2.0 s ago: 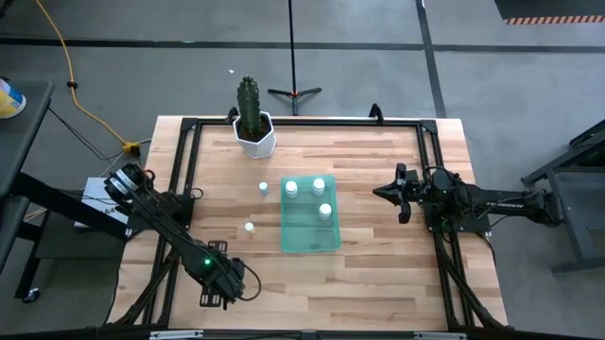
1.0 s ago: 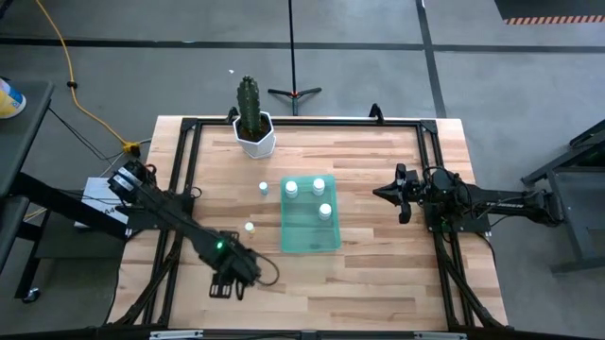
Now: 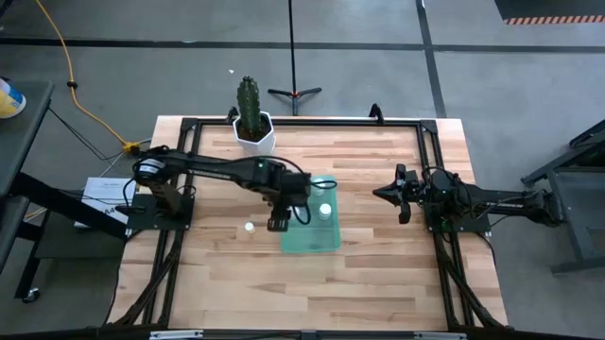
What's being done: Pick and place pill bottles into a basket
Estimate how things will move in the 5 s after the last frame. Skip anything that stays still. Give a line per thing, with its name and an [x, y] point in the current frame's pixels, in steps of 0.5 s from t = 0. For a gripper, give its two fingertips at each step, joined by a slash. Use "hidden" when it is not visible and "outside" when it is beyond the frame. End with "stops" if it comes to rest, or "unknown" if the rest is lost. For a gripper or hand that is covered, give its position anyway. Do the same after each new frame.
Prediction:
robot's left gripper: [289, 202]/[288, 216] [296, 206]/[295, 219] [297, 204]/[294, 217] [296, 205]/[292, 217] [297, 204]/[292, 219] [296, 195]/[291, 213] [275, 199]/[276, 216] [259, 213]/[262, 230] [249, 223]/[250, 239] [249, 220]/[250, 236] [252, 217]/[253, 233]

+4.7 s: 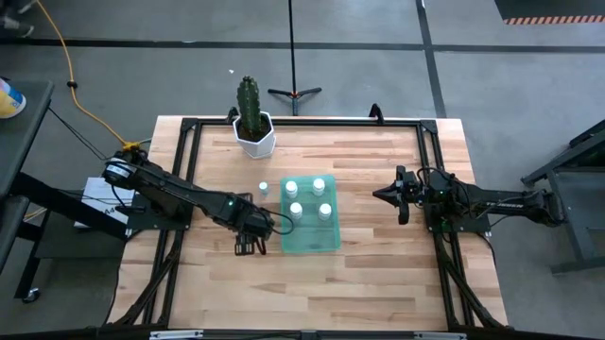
robot's left gripper: [252, 219]/[253, 235] [252, 216]/[253, 233] [251, 217]/[251, 235] [253, 215]/[254, 239] [247, 218]/[249, 239] [250, 220]/[251, 238] [250, 221]/[252, 236] [251, 223]/[252, 234] [251, 225]/[252, 235] [269, 221]/[269, 231] [290, 208]/[291, 218]

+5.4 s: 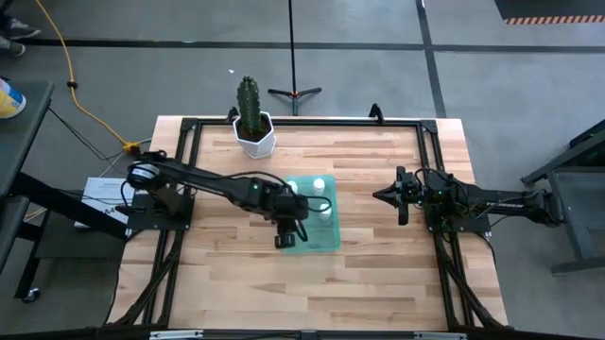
robot's left gripper: [296, 217]/[297, 227] [298, 226]/[299, 236] [298, 224]/[298, 236] [284, 208]/[284, 224] [270, 185]/[271, 199] [264, 177]/[265, 194] [264, 176]/[267, 194] [264, 179]/[266, 195] stops

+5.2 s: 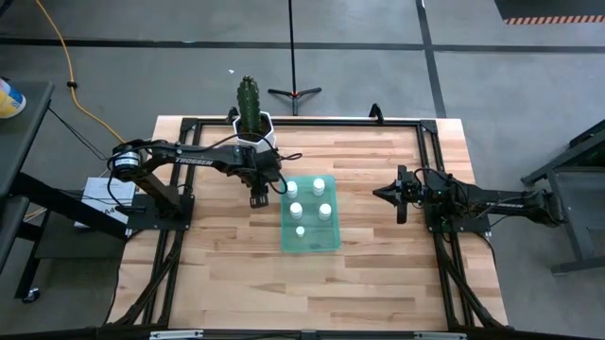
robot's left gripper: [265, 183]/[266, 192] [263, 182]/[264, 191] [262, 183]/[263, 192] [271, 179]/[272, 188] [287, 179]/[288, 189] [304, 195]/[304, 205] [315, 211]/[314, 222] [314, 216]/[313, 227] [313, 217]/[312, 228] [308, 206]/[307, 223] [325, 198]/[325, 207]

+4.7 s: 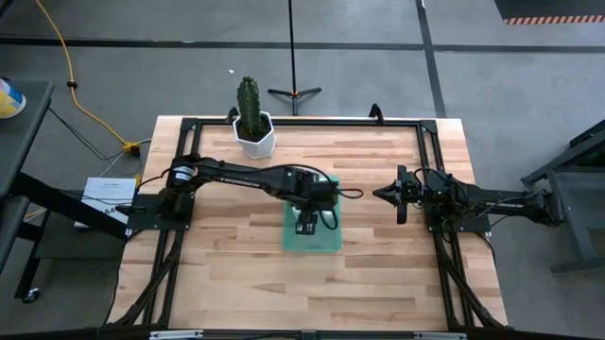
robot's left gripper: [315, 202]/[314, 218] [324, 193]/[324, 197] [299, 189]/[299, 191] [252, 184]/[252, 185] [240, 182]/[240, 184] [241, 189]/[241, 190] [242, 189]/[242, 190] [242, 189]/[242, 190] [242, 191]/[242, 192] stops

